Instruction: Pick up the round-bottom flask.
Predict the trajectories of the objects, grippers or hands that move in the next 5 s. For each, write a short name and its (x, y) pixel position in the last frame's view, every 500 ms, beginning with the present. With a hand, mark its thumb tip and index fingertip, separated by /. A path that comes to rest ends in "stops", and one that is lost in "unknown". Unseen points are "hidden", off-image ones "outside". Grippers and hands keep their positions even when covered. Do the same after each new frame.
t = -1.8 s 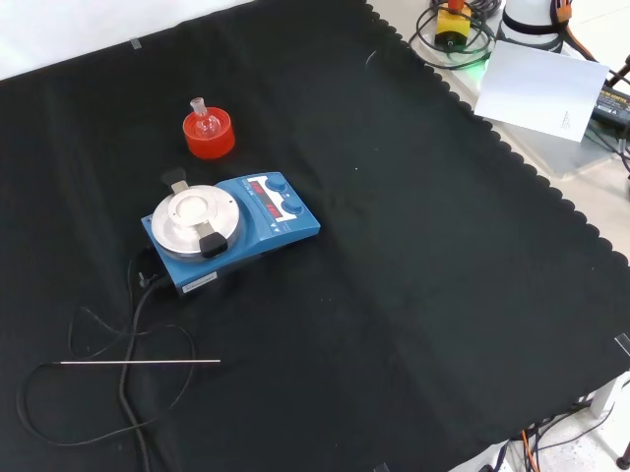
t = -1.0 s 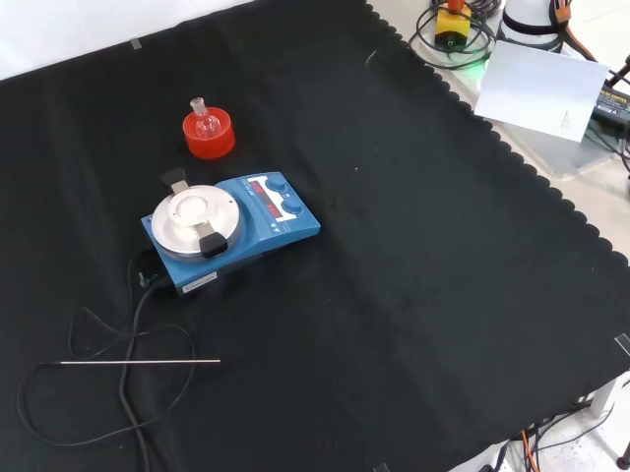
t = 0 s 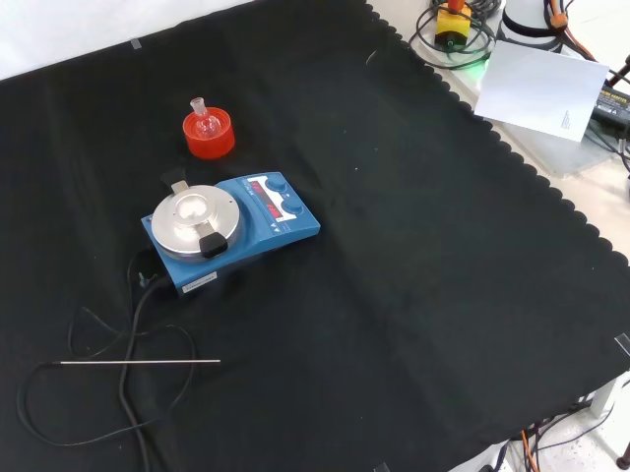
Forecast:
white five-fingered robot hand: outside outside outside (208, 41)/(168, 24) (212, 74)/(174, 59) (214, 96)/(178, 82) (213, 101)/(178, 90) (213, 108)/(180, 99) (213, 110)/(189, 105) stops

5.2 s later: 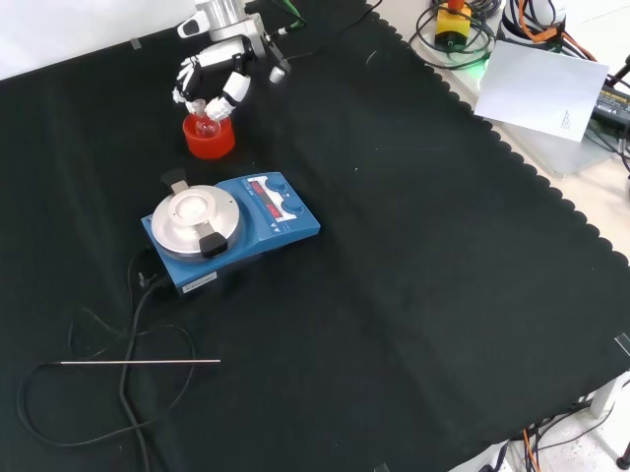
white five-fingered robot hand: (210, 113)/(193, 109) (208, 112)/(201, 107) (210, 117)/(195, 111) (212, 122)/(190, 113) (209, 126)/(185, 116) (207, 128)/(189, 119) (205, 124)/(194, 118) (205, 120)/(186, 110) (209, 114)/(181, 101) (214, 107)/(184, 94) (217, 109)/(191, 99)

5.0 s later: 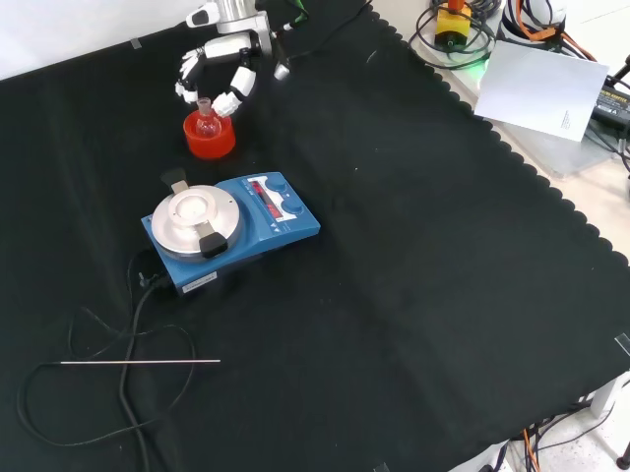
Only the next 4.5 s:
small glass round-bottom flask: (208, 120) (208, 120) (208, 120) (208, 120) (208, 122) (206, 120) (205, 116) (205, 109) (204, 97) (204, 89)
white five-fingered robot hand: (217, 109)/(191, 99) (216, 111)/(200, 103) (215, 109)/(201, 103) (214, 110)/(196, 103) (215, 114)/(201, 106) (215, 111)/(202, 101) (214, 107)/(201, 97) (214, 99)/(201, 89) (214, 86)/(200, 76) (214, 79)/(200, 69)

